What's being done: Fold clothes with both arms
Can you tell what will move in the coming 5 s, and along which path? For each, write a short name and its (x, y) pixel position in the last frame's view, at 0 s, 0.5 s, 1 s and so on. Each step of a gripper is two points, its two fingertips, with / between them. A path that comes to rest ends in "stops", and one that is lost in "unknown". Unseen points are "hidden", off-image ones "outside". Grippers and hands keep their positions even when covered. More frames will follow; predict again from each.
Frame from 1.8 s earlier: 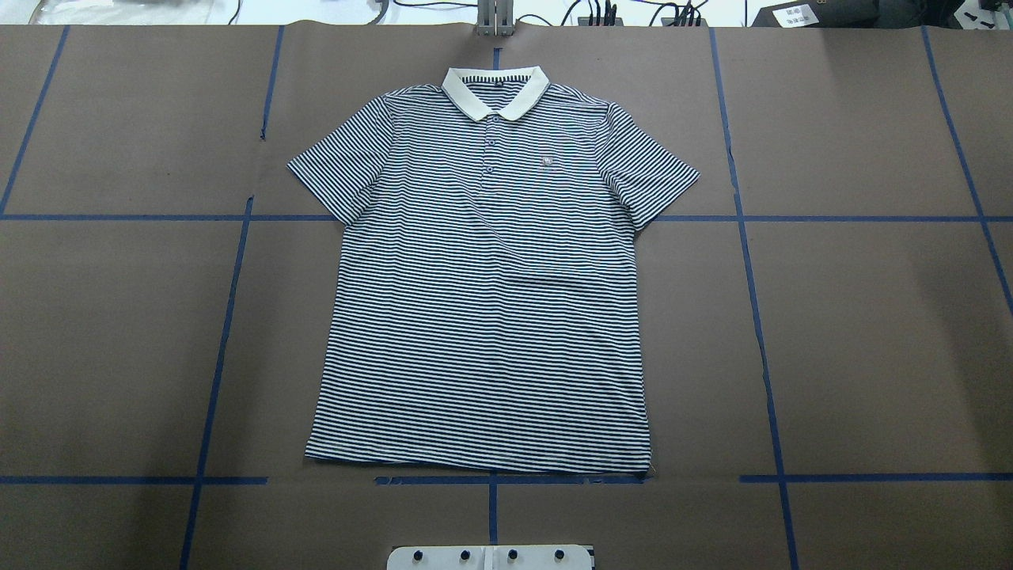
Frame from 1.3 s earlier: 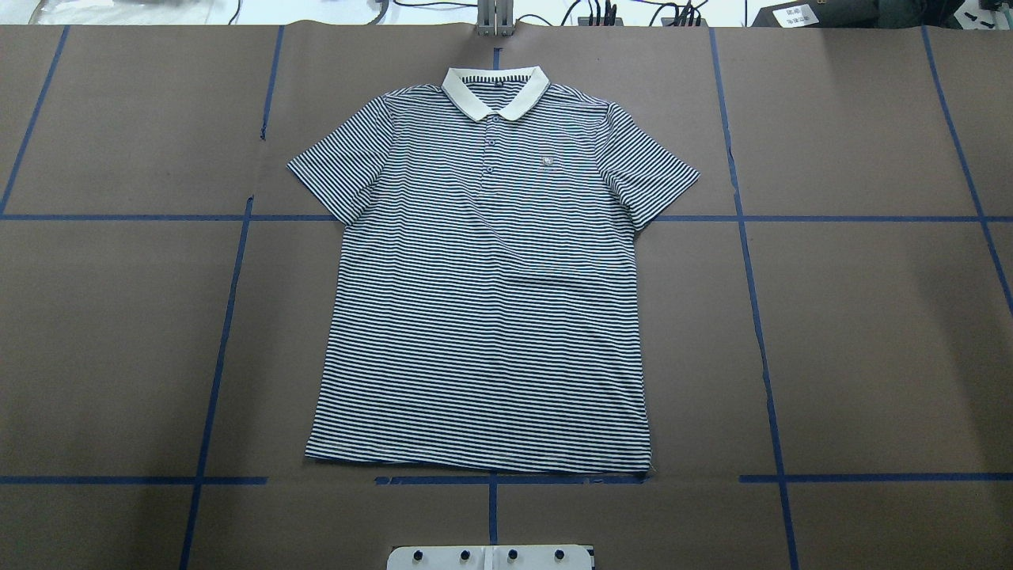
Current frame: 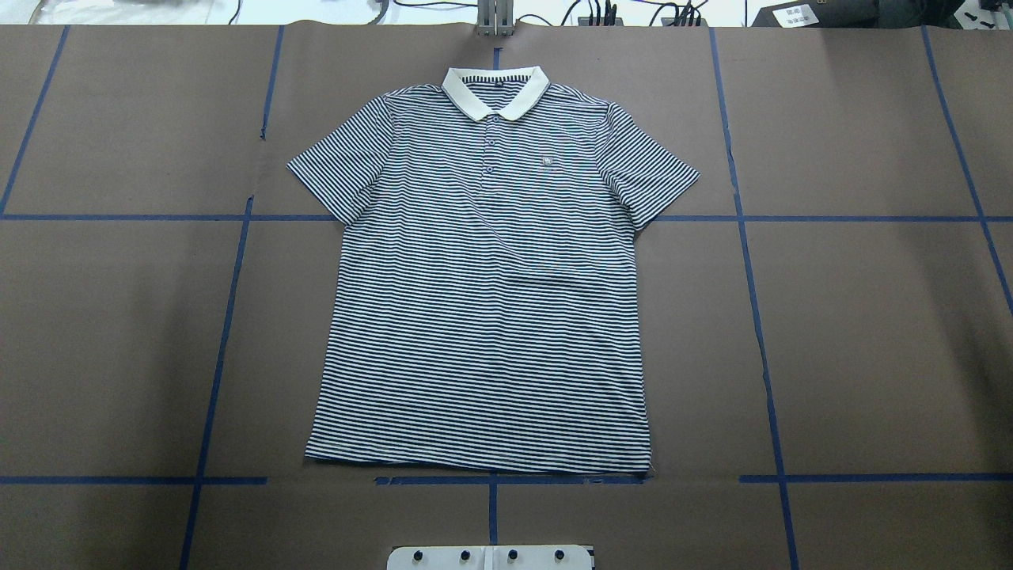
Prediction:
robot's right gripper: outside (877, 119)/(930, 114) (693, 135)/(732, 138) (672, 160)/(704, 163) (675, 169)/(704, 171) (677, 170)/(702, 172) (680, 173)/(703, 174) (686, 170)/(689, 170) (661, 150)/(661, 150) (584, 139)/(584, 139) (548, 146)/(548, 146)

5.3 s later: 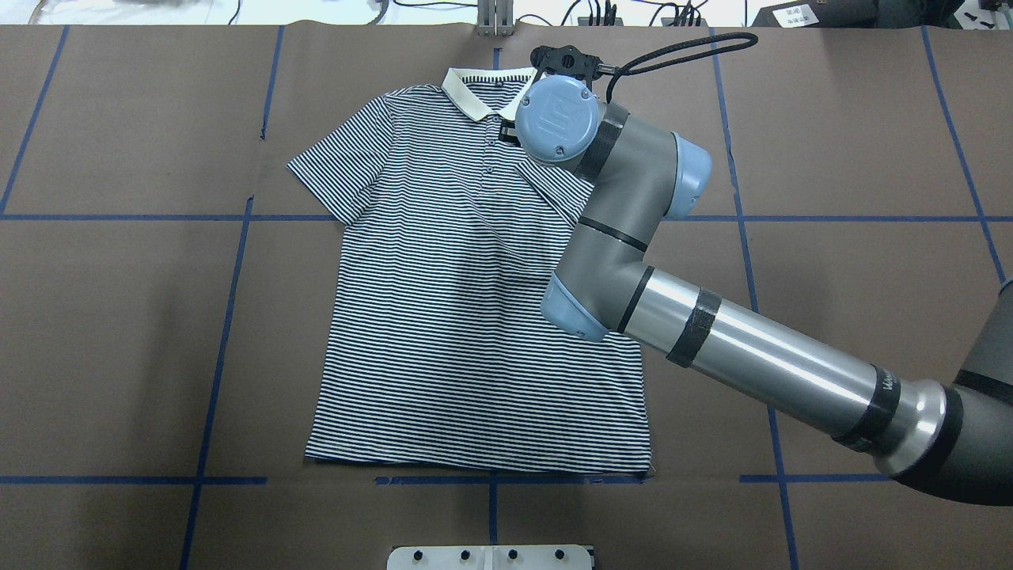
robot's left gripper: outside outside (9, 108)/(52, 127) (170, 118)/(210, 123) (245, 134)/(278, 135) (273, 150)/(303, 151) (286, 161)/(313, 163) (303, 163)/(311, 163) (328, 149)/(329, 149) (392, 140)/(393, 140) (410, 153)/(429, 151)
robot's right gripper: (535, 144)/(560, 149) (565, 122)/(623, 128) (730, 98)/(788, 92) (883, 116)/(933, 108) (908, 123)/(957, 115) stops

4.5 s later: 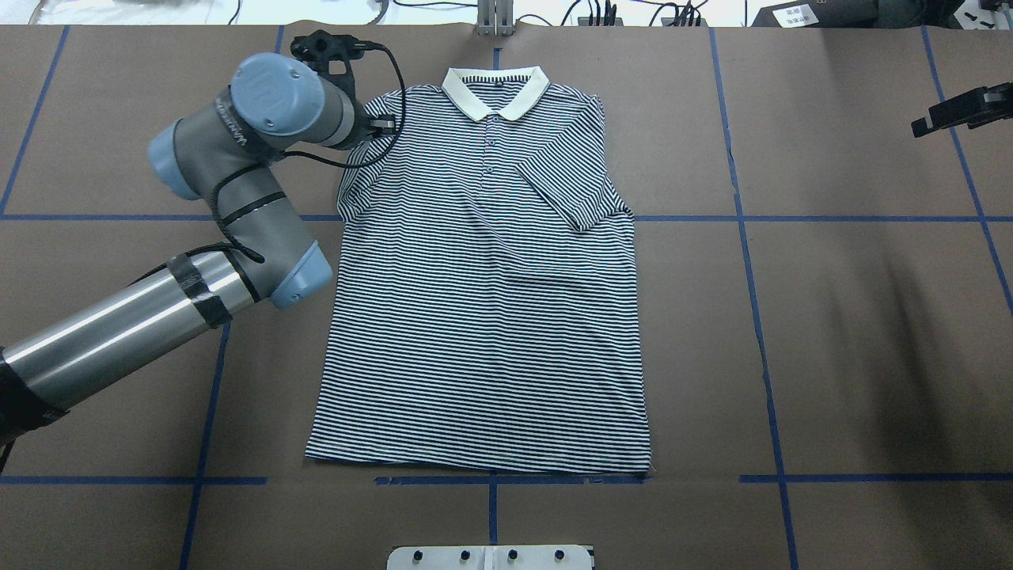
robot's left gripper: (389, 139)/(390, 139) (411, 153)/(427, 152) (386, 166)/(440, 168) (352, 235)/(412, 239) (316, 343)/(376, 341) (314, 427)/(347, 421) (309, 438)/(342, 432) (307, 442)/(340, 437) (307, 445)/(340, 440) (308, 446)/(340, 440) (327, 443)/(328, 443)
robot's right gripper: (914, 130)/(964, 123) (912, 126)/(962, 119) (867, 125)/(918, 127) (766, 236)/(821, 245) (693, 376)/(751, 390) (676, 410)/(728, 424) (668, 411)/(721, 425) (668, 411)/(721, 425) (668, 411)/(720, 425) (668, 410)/(721, 424) (659, 415)/(710, 428)

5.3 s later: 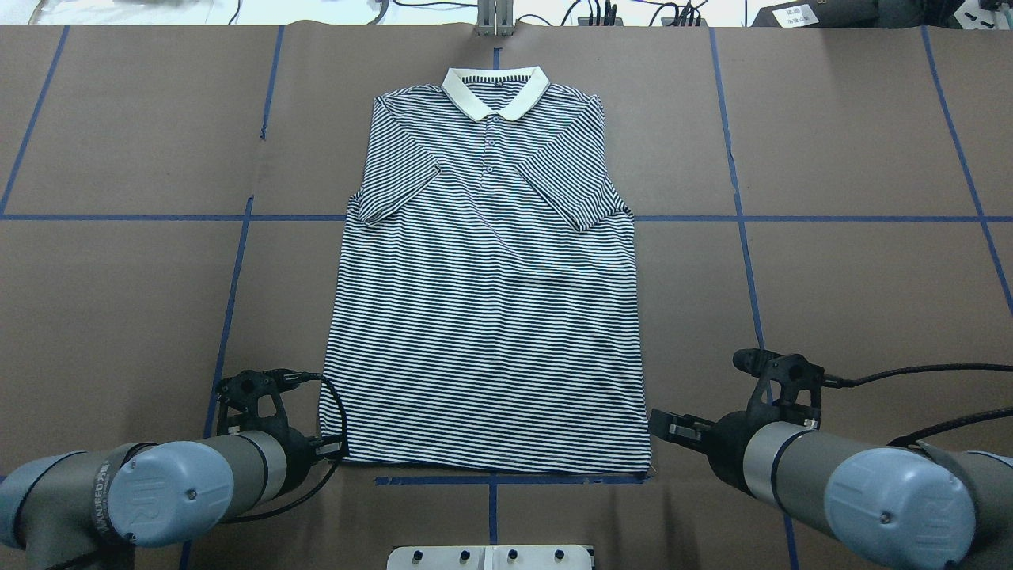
striped polo shirt: (486, 277) (487, 277) (489, 277) (489, 277) (492, 296) (497, 325) (501, 355) (499, 288) (496, 256) stops
robot's left gripper: (332, 442)/(333, 442) (336, 443)/(336, 443) (338, 447)/(339, 447) (340, 448)/(340, 448) (340, 449)/(341, 448) (338, 454)/(339, 454) (279, 471)/(280, 471) (287, 317)/(288, 317) (290, 192)/(291, 192) (323, 157)/(324, 157) (331, 160)/(332, 160)
robot's right gripper: (634, 424)/(676, 436) (609, 439)/(646, 451) (615, 444)/(650, 454) (622, 443)/(654, 452) (631, 443)/(640, 446) (648, 442)/(648, 442) (725, 462)/(725, 463) (715, 360)/(716, 360) (671, 208)/(672, 208) (636, 152)/(636, 152) (628, 140)/(628, 140)

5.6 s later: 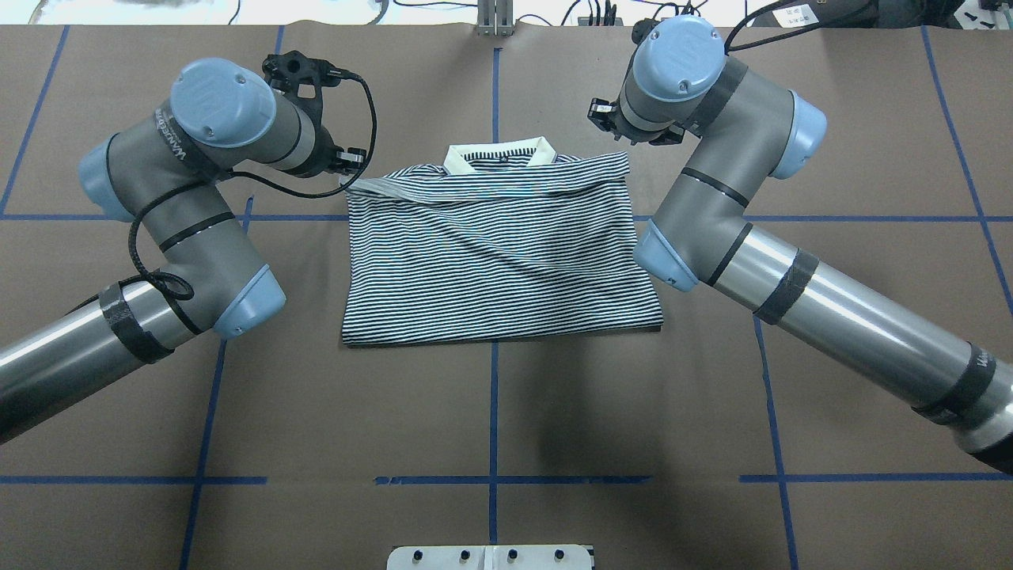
striped polo shirt: (499, 249) (499, 249) (499, 249) (499, 249) (499, 249) (499, 249) (490, 245) (470, 237) (416, 215) (385, 195) (382, 193)
robot's left gripper: (336, 167)/(347, 168) (316, 161)/(367, 171) (302, 246)/(352, 251) (330, 305)/(361, 304) (338, 325)/(369, 325) (356, 346)/(371, 346) (352, 322)/(353, 322) (284, 230)/(284, 230) (256, 131)/(256, 131) (238, 91)/(244, 93) (217, 86)/(259, 102)
robot's right gripper: (620, 135)/(630, 137) (639, 118)/(689, 124) (668, 128)/(727, 132) (672, 130)/(731, 134) (677, 133)/(736, 137) (678, 134)/(737, 137) (678, 134)/(737, 137) (678, 134)/(736, 138) (674, 135)/(732, 140) (648, 139)/(704, 149) (552, 135)/(595, 158)

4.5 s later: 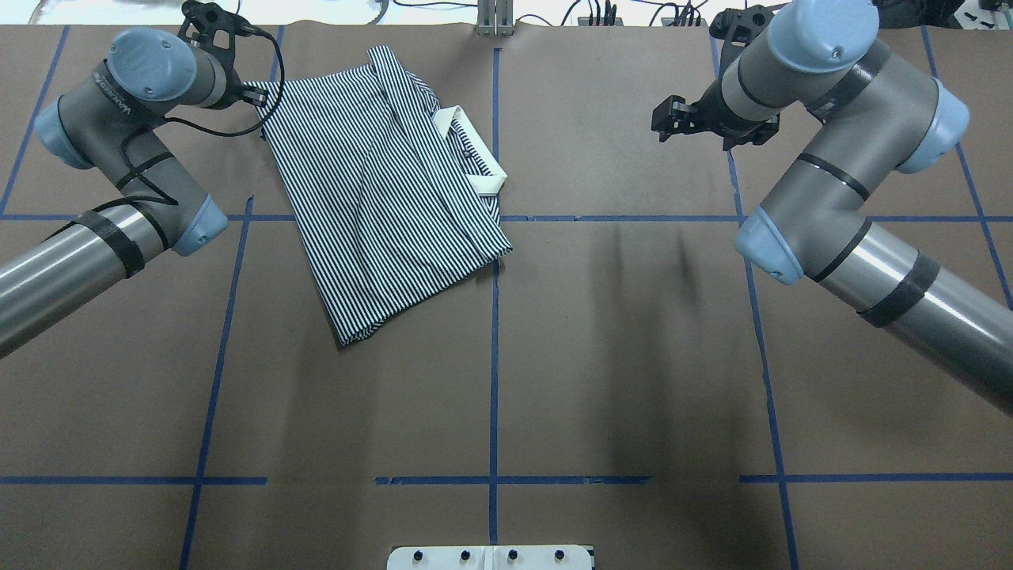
striped polo shirt: (385, 195) (382, 193) (380, 192) (380, 192) (380, 192) (385, 193) (412, 206) (463, 233) (492, 249) stops
robot's left gripper: (239, 92)/(244, 93) (219, 86)/(258, 102) (210, 84)/(262, 104) (209, 86)/(260, 105) (207, 87)/(259, 107) (208, 87)/(259, 106) (209, 86)/(260, 106) (214, 87)/(265, 108) (215, 88)/(267, 108) (219, 95)/(270, 115) (218, 97)/(268, 118)
robot's right gripper: (651, 139)/(707, 148) (556, 135)/(600, 157) (493, 146)/(526, 168) (473, 164)/(504, 186) (480, 170)/(504, 187) (493, 165)/(495, 166) (533, 202)/(534, 203) (599, 276)/(601, 277) (588, 289)/(614, 298) (550, 307)/(612, 311) (543, 351)/(592, 341)

